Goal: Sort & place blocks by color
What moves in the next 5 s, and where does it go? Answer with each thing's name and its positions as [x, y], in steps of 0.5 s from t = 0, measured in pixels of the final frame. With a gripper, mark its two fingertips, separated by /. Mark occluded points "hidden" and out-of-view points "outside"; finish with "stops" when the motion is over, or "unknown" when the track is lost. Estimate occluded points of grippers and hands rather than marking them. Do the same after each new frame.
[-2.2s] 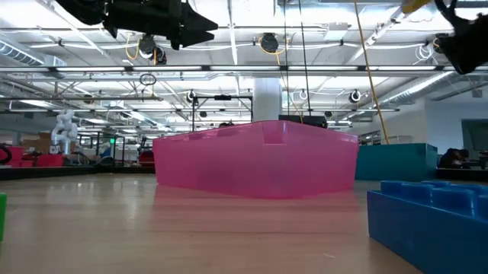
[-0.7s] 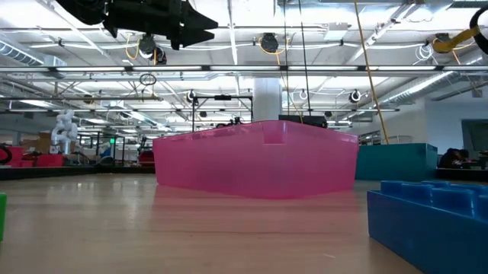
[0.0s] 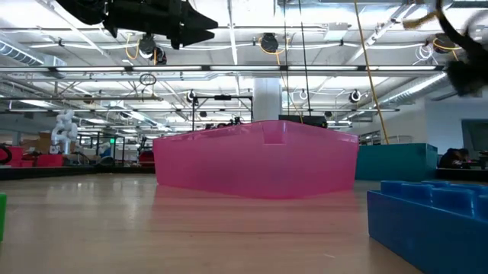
small green block: hidden [334, 51] [288, 46] [261, 38] [256, 30] [255, 27] [255, 28] [255, 29] [255, 31] [211, 28] hidden
robot's left gripper: [215, 34]/[218, 25] [219, 23]/[221, 13] [226, 11]/outside [232, 14]/outside [244, 29]/[241, 15] [248, 22]/[247, 7] [255, 27]/[256, 13] [259, 27]/[260, 16] [263, 26]/[264, 20] [225, 22]/[227, 15] outside
robot's right gripper: outside [334, 61]/[334, 65] [276, 48]/[277, 51] [251, 44]/[252, 49] [249, 33]/[249, 38] [249, 32]/[249, 37] [249, 34]/[249, 39] [249, 35]/[249, 40] [249, 36]/[250, 44] [255, 52]/[255, 60] [269, 78]/[270, 79]

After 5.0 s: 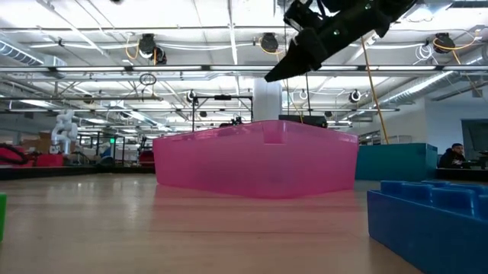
green block: [2, 217] [2, 217] [2, 217] [2, 217] [2, 217] [2, 217] [2, 217] [2, 217] [3, 217] [7, 211] [13, 195]
robot's left gripper: outside outside outside outside outside [64, 71]/[24, 0] [50, 86]/outside outside outside outside outside
robot's right gripper: [269, 78]/[270, 79] [271, 69]/[273, 72] [269, 65]/[271, 69] [268, 63]/[270, 66] [268, 63]/[270, 66] [269, 67]/[271, 69] [271, 73]/[274, 74] [274, 77]/[276, 79] [272, 74]/[275, 76] stops

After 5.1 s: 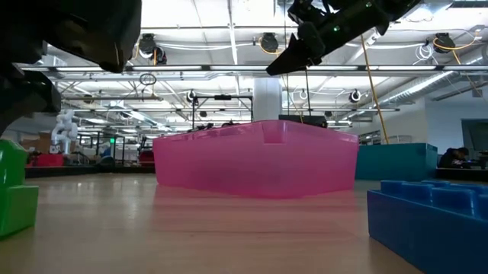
green block: [14, 192] [8, 56] hidden hidden hidden hidden hidden hidden hidden hidden hidden
robot's left gripper: outside outside outside outside [47, 43]/[29, 36] [173, 35]/[176, 32] [234, 34]/[237, 30] [267, 47]/[270, 43] [258, 40]/[260, 33] [244, 37]/[245, 30] [244, 37]/[245, 30]
robot's right gripper: [270, 71]/[273, 73] [270, 70]/[272, 72] [270, 70]/[272, 72] [269, 69]/[272, 71] [278, 82]/[280, 83] [308, 63]/[301, 68] [362, 73]/[349, 80] [438, 36]/[404, 56] outside outside outside

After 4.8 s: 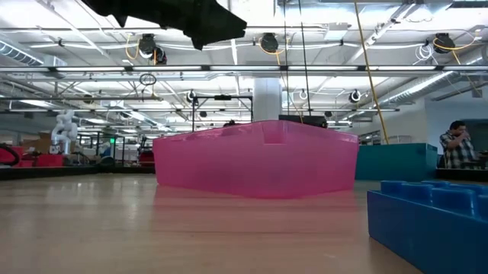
robot's left gripper: [245, 33]/[246, 26] [244, 37]/[245, 30] [243, 40]/[244, 33] [243, 41]/[244, 34] [243, 40]/[244, 33] [243, 40]/[244, 33] [243, 40]/[244, 33] stops
robot's right gripper: outside outside outside outside [393, 95]/[392, 90] [345, 111]/[348, 108] [344, 135]/[347, 133] [339, 131]/[346, 127] [332, 79]/[331, 86] [348, 20]/[326, 41] [370, 12]/[319, 41]

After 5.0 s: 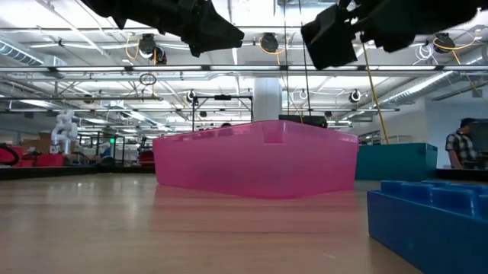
large blue block: [435, 224] [435, 224] [435, 224] [431, 225] [423, 227] [417, 228] [416, 225] [438, 211] [460, 197] [465, 193] [470, 191]
robot's left gripper: [242, 44]/[243, 37] [242, 41]/[244, 31] [242, 43]/[244, 30] [241, 39]/[245, 23] [241, 32]/[245, 15] [241, 25]/[244, 7] [241, 25]/[244, 7] [240, 22]/[243, 3] [239, 17]/outside stops
robot's right gripper: [370, 12]/[319, 41] [431, 19]/[338, 54] outside/[392, 60] outside/[435, 70] outside outside/[475, 98] outside/[411, 193] [475, 259]/[377, 223] outside/[456, 192] outside/[443, 127] outside/[430, 183]

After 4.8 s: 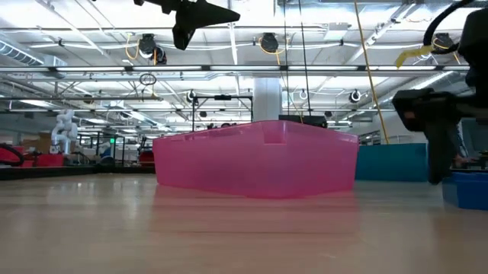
large blue block: [468, 191] [472, 192] [418, 122] [310, 54] [275, 105] hidden hidden hidden hidden hidden hidden
robot's left gripper: [239, 17]/outside [239, 17]/outside [237, 13]/outside [233, 10]/outside [233, 7]/outside [233, 8]/outside [232, 9]/outside [227, 7]/outside stops
robot's right gripper: outside/[440, 163] outside/[438, 188] [436, 133]/[404, 127] [312, 51]/[300, 52] [275, 103]/[267, 101] [268, 100]/[258, 100] [267, 82]/[260, 84] [319, 37]/[306, 50] [342, 44]/[337, 50] [351, 58]/[351, 58] [357, 60]/[357, 60]

